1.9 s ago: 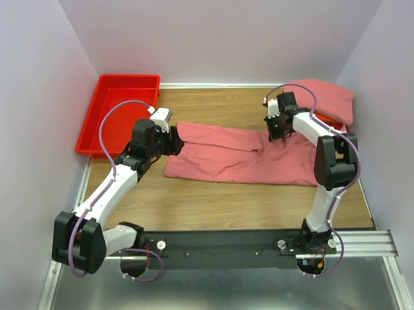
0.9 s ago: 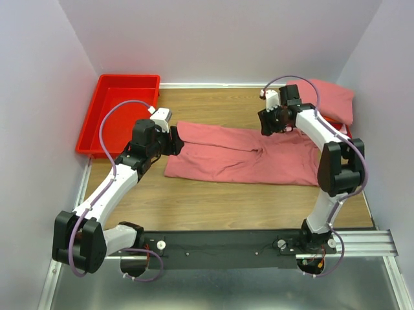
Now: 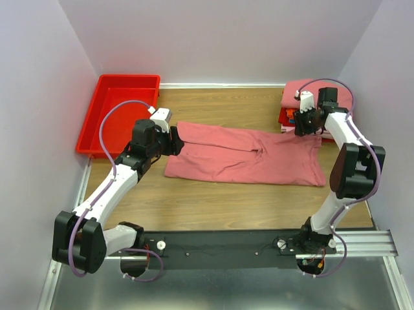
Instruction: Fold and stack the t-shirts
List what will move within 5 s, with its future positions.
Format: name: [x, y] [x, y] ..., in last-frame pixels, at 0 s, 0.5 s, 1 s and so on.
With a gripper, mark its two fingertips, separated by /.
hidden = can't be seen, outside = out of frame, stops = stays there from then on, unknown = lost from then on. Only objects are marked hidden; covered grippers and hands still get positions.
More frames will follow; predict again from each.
robot's left gripper: [173, 141]/[184, 143] [173, 141]/[184, 143] [173, 141]/[184, 143] [173, 141]/[184, 143] [173, 141]/[184, 143] [174, 142]/[184, 144] [174, 143]/[185, 145] [174, 143]/[185, 145] [174, 143]/[185, 145] [174, 143]/[185, 145] [157, 130]/[169, 132]
robot's right gripper: [295, 133]/[301, 130] [295, 134]/[298, 132] [297, 130]/[297, 130] [294, 145]/[294, 145] [293, 151]/[293, 151] [294, 135]/[294, 135] [293, 130]/[293, 130] [293, 142]/[293, 142] [283, 153]/[283, 153] [282, 166]/[286, 157] [241, 172]/[243, 161]

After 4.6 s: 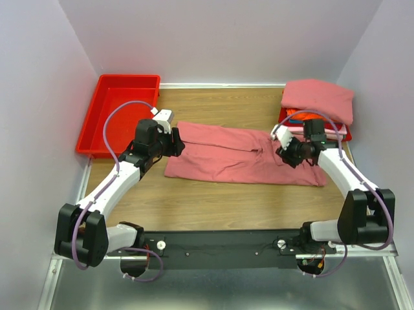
salmon-pink t-shirt: [245, 156] [245, 156] [245, 156] [241, 162] [224, 186] [224, 186] [224, 186] [224, 186] [216, 184] [204, 181] [201, 170]
robot's left gripper: [174, 143]/[185, 145] [142, 125]/[156, 126] [103, 136]/[120, 133] [103, 137]/[120, 133] [105, 136]/[122, 133] [162, 110]/[181, 116] [253, 136]/[260, 149] [260, 143]/[265, 153] [262, 151]/[262, 151] [233, 138]/[233, 138] [212, 104]/[212, 104]
robot's right gripper: [283, 161]/[288, 153] [225, 178]/[226, 165] [187, 182]/[187, 169] [189, 181]/[189, 181] [181, 224]/[176, 212] [251, 145]/[257, 131] [301, 145]/[315, 140] [301, 145]/[314, 140] [301, 145]/[315, 141] [302, 145]/[315, 141] [299, 147]/[313, 143]

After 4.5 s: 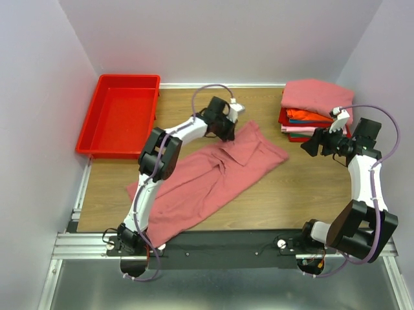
salmon-pink t-shirt: [204, 181] [201, 170] [198, 159] [199, 154] [203, 155] [206, 155] [213, 158] [221, 164] stops
robot's left gripper: [233, 138]/[233, 138] [212, 104]/[212, 104] [197, 92]/[209, 91] [115, 101]/[141, 99] [104, 129]/[130, 123] [106, 131]/[132, 126] [124, 130]/[148, 128] [151, 132]/[171, 133] [179, 139]/[196, 140] [183, 130]/[199, 131] [184, 128]/[198, 130]
robot's right gripper: [302, 145]/[315, 141] [299, 147]/[313, 143] [257, 171]/[261, 153] [203, 208]/[195, 196] [194, 214]/[190, 208] [203, 212]/[203, 212] [243, 217]/[243, 217] [261, 214]/[255, 202] [267, 170]/[279, 152] [269, 159]/[283, 145] [268, 161]/[282, 147]

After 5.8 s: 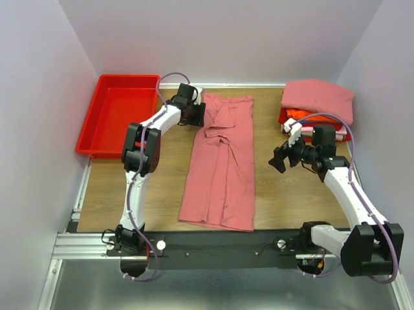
salmon-pink t-shirt: [221, 164] [217, 160] [213, 155] [212, 153] stops
robot's left gripper: [192, 123]/[203, 125] [202, 118]/[202, 118] [187, 114]/[187, 114] [174, 100]/[183, 99] [142, 87]/[166, 91] [153, 106]/[177, 122] [161, 144]/[175, 164] [172, 160]/[180, 181] [178, 163]/[185, 185] [178, 164]/[186, 185] [193, 179]/[195, 197]
robot's right gripper: [269, 161]/[283, 148] [270, 161]/[284, 148] [270, 161]/[283, 148] [270, 163]/[283, 149] [273, 159]/[287, 144] [267, 156]/[277, 142] [246, 185]/[246, 164] [244, 194]/[241, 173] [245, 194]/[244, 174] stops

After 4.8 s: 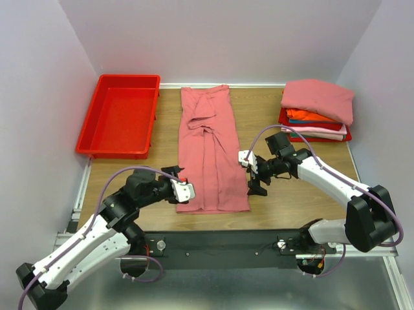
salmon-pink t-shirt: [211, 152] [211, 152] [211, 152] [212, 152] [212, 151] [215, 150] [218, 149] stops
robot's left gripper: [185, 170]/[190, 188] [198, 192]/[196, 208] [198, 196]/[195, 211] [195, 177]/[196, 193] [193, 176]/[195, 193] [200, 185]/[198, 202] [213, 200]/[208, 216] [215, 207]/[211, 220] [215, 203]/[213, 214] [212, 204]/[211, 210] [212, 204]/[212, 204]
robot's right gripper: [247, 193]/[246, 173] [246, 194]/[245, 174] [243, 196]/[242, 176] [240, 183]/[248, 169] [241, 176]/[244, 173] [252, 169]/[252, 169] [251, 172]/[262, 162] [252, 168]/[263, 157] [251, 168]/[262, 156] [251, 167]/[262, 155] [251, 172]/[259, 157]

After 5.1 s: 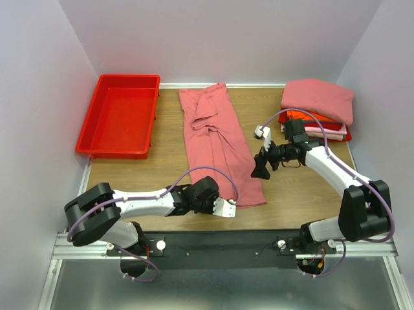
salmon-pink t-shirt: [219, 149] [219, 149] [219, 149] [219, 149] [219, 149] [219, 148] [219, 148] [220, 147] [219, 146] [218, 141] [217, 137]
robot's left gripper: [211, 202]/[211, 202] [212, 202]/[212, 202] [212, 202]/[212, 202] [212, 201]/[212, 201] [212, 201]/[212, 201] [212, 201]/[212, 201] [212, 201]/[212, 201] [212, 201]/[212, 201] [212, 198]/[212, 198] [210, 193]/[210, 193] [208, 182]/[208, 182]
robot's right gripper: [251, 175]/[258, 160] [258, 198]/[256, 180] [257, 201]/[254, 182] [253, 206]/[248, 187] [253, 209]/[249, 194] [251, 206]/[249, 194] [249, 198]/[249, 198] [252, 200]/[252, 200] [248, 190]/[248, 190] [246, 178]/[246, 178] [247, 166]/[247, 166]

